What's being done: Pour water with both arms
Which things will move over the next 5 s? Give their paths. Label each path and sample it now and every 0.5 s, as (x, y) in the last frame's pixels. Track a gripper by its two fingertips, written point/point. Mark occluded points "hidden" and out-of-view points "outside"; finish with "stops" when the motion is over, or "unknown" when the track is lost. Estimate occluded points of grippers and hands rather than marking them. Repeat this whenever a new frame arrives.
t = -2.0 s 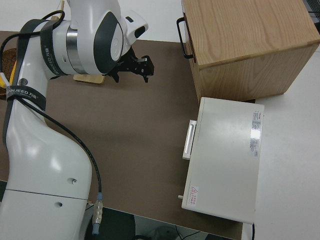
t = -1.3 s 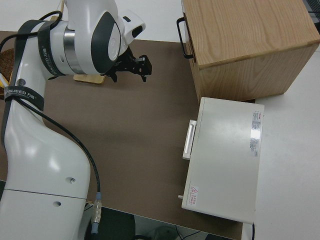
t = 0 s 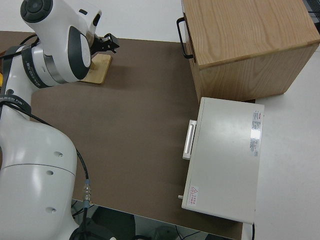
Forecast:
robot's right gripper: (113, 47)/(91, 57) (107, 43)/(89, 57) (99, 37)/(84, 54) (92, 37)/(78, 53) (92, 38)/(78, 54) (93, 43)/(80, 59) (96, 44)/(83, 59) (99, 42)/(85, 55) (98, 43)/(84, 54) (96, 44)/(83, 55) (93, 46)/(83, 54)

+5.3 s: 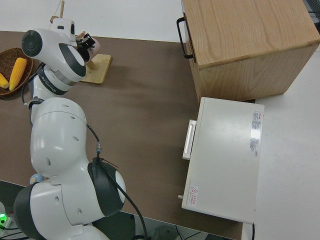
robot's right gripper: (93, 46)/(83, 54) (93, 45)/(86, 53) (92, 45)/(86, 51) (92, 46)/(87, 51) (91, 46)/(88, 50) (92, 47)/(89, 50) (92, 45)/(89, 48) (93, 45)/(90, 48) stops

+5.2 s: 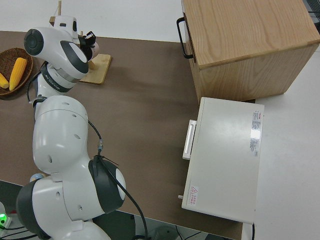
pink mug: (88, 50) (87, 49) (87, 49) (88, 50) (89, 50) (92, 50) (97, 49) (101, 49) (105, 55) (109, 61) (105, 66)
robot's right gripper: (93, 46)/(92, 46) (92, 44)/(91, 45) (92, 44)/(92, 45) (94, 45)/(93, 46) (95, 45)/(94, 46) (97, 45)/(96, 45) (101, 44)/(100, 44) (105, 43)/(105, 44) (116, 43)/(115, 43) (125, 51)/(124, 52) (117, 67)/(116, 67)

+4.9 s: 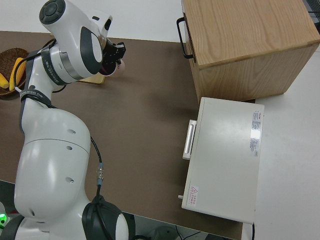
pink mug: (111, 65) (85, 69) (59, 73) (35, 78) (17, 88) (15, 96) (15, 102) (16, 103) stops
robot's right gripper: (120, 61)/(119, 62) (100, 74)/(99, 74) (65, 81)/(64, 81) (36, 90)/(35, 89) (13, 100)/(13, 100) (14, 110)/(14, 109) (15, 111)/(15, 111) (20, 116)/(19, 115) (19, 114)/(19, 113) (21, 116)/(19, 112) (21, 119)/(14, 106)

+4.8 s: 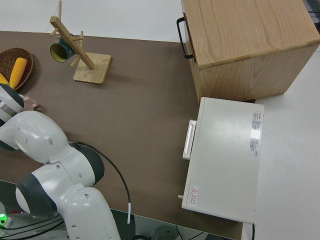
robot's left gripper: outside outside outside outside outside outside outside outside (1, 122)/outside outside outside
robot's right gripper: (22, 119)/(16, 109) (20, 117)/(13, 103) (20, 106)/(10, 91) (39, 90)/(22, 80) (68, 78)/(49, 76) (95, 68)/(74, 72) (129, 66)/(105, 69) (147, 76)/(122, 77) (157, 79)/(132, 79) (154, 76)/(129, 75) (150, 66)/(123, 66)

